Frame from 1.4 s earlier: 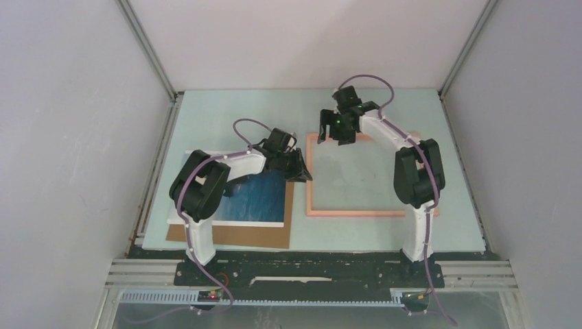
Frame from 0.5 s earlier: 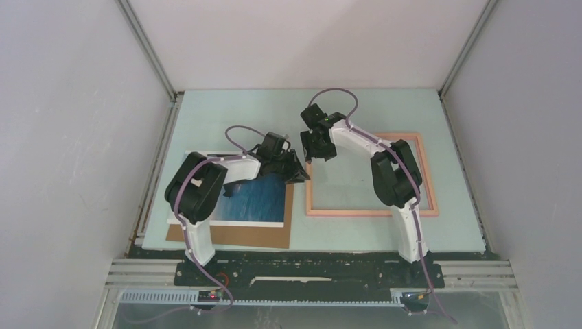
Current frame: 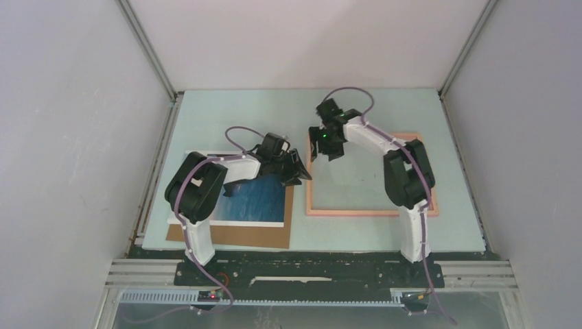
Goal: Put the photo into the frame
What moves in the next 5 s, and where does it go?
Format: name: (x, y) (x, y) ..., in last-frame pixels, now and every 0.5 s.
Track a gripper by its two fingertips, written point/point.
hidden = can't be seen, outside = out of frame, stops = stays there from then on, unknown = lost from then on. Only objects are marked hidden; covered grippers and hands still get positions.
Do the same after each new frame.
robot's right gripper: (314, 159)/(330, 159) (387, 142)/(401, 151) (410, 147)/(422, 159) (414, 151)/(427, 163) (411, 151)/(423, 162) (411, 150)/(423, 161) (413, 147)/(426, 158) (406, 150)/(418, 160) (403, 153)/(414, 163) (408, 153)/(419, 163) (409, 150)/(421, 161)

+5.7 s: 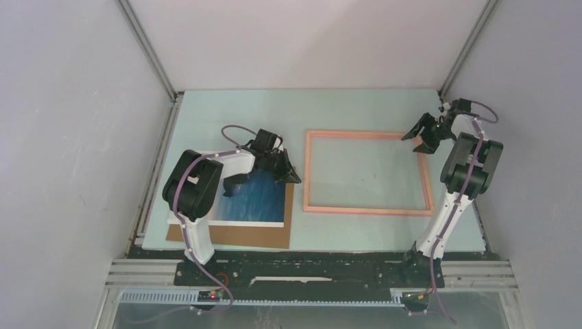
robot's left gripper: (299, 180)/(299, 180) (299, 180)/(299, 180) (299, 181)/(299, 181) (303, 180)/(303, 180) (307, 180)/(307, 180) (309, 180)/(309, 180) (314, 177)/(314, 177) (316, 179)/(316, 179) (312, 178)/(322, 177) (317, 174)/(333, 173) (315, 176)/(333, 176)
robot's right gripper: (404, 140)/(413, 150) (400, 135)/(408, 146) (396, 133)/(404, 143) (401, 134)/(407, 145) (407, 133)/(412, 144) (408, 133)/(413, 144) (410, 132)/(415, 143) (413, 131)/(418, 142) (413, 132)/(418, 142) (414, 131)/(420, 142) (420, 130)/(429, 142)

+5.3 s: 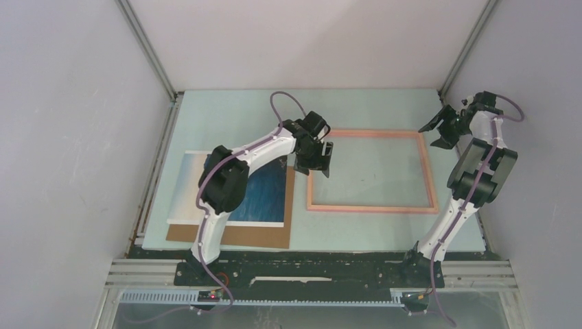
robot's left gripper: (309, 174)/(327, 175) (305, 172)/(322, 171) (310, 175)/(326, 172) (310, 175)/(326, 172) (310, 172)/(327, 169) (291, 166)/(308, 162) (274, 176)/(289, 169) (258, 174)/(272, 166) (260, 174)/(273, 166) (261, 174)/(275, 166) (267, 176)/(279, 166)
robot's right gripper: (420, 132)/(430, 144) (419, 139)/(430, 150) (414, 144)/(424, 155) (412, 142)/(422, 153) (413, 144)/(425, 155) (396, 139)/(410, 148) (321, 164)/(333, 167) (303, 179)/(313, 180) (308, 183)/(317, 184) stops

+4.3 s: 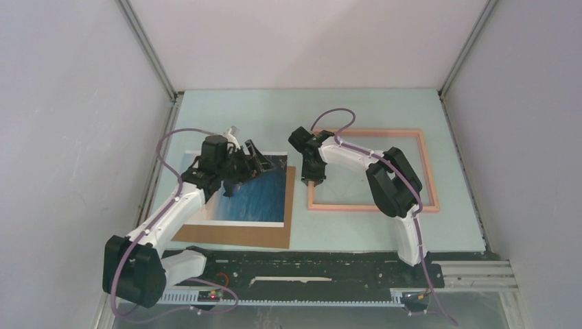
robot's left gripper: (261, 174)/(274, 166) (265, 176)/(278, 167) (284, 165)/(292, 153) (311, 152)/(315, 140) (317, 150)/(320, 136) (318, 161)/(322, 147) (325, 159)/(327, 150) (323, 157)/(324, 153) stops
robot's right gripper: (309, 184)/(315, 185) (310, 184)/(313, 184) (311, 180)/(314, 180) (312, 173)/(314, 174) (314, 170)/(316, 171) (314, 170)/(317, 171) (314, 169)/(316, 170) (312, 168)/(315, 168) (312, 163)/(327, 164) (405, 138)/(419, 150) (429, 150)/(440, 163)

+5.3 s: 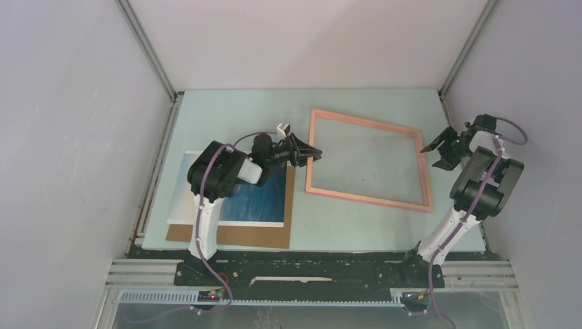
robot's right gripper: (423, 152)/(433, 164) (417, 153)/(426, 163) (417, 152)/(426, 163) (418, 156)/(427, 166) (418, 156)/(427, 166) (417, 157)/(426, 167) (413, 158)/(422, 166) (410, 156)/(419, 164) (421, 157)/(429, 167) (411, 157)/(420, 166) (417, 159)/(426, 169)

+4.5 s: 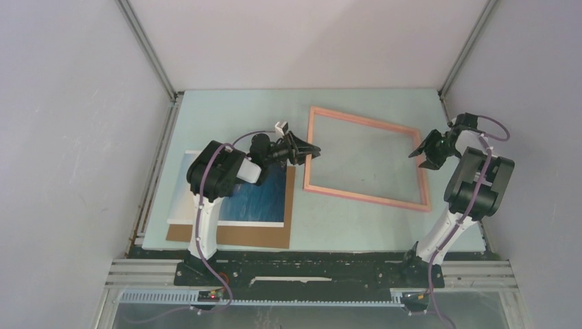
robot's left gripper: (320, 151)/(320, 148) (320, 151)/(320, 148) (320, 150)/(320, 147) (319, 149)/(319, 146) (320, 148)/(320, 145) (317, 161)/(319, 149) (305, 169)/(319, 157) (289, 169)/(309, 164) (277, 154)/(297, 150) (236, 205)/(252, 188) (239, 201)/(253, 185)
robot's right gripper: (411, 157)/(420, 165) (418, 159)/(427, 168) (413, 159)/(422, 168) (412, 157)/(420, 166) (411, 156)/(419, 165) (408, 157)/(417, 167) (418, 159)/(429, 170) (405, 157)/(417, 167) (338, 161)/(350, 165) (284, 145)/(290, 149) (277, 147)/(282, 150)

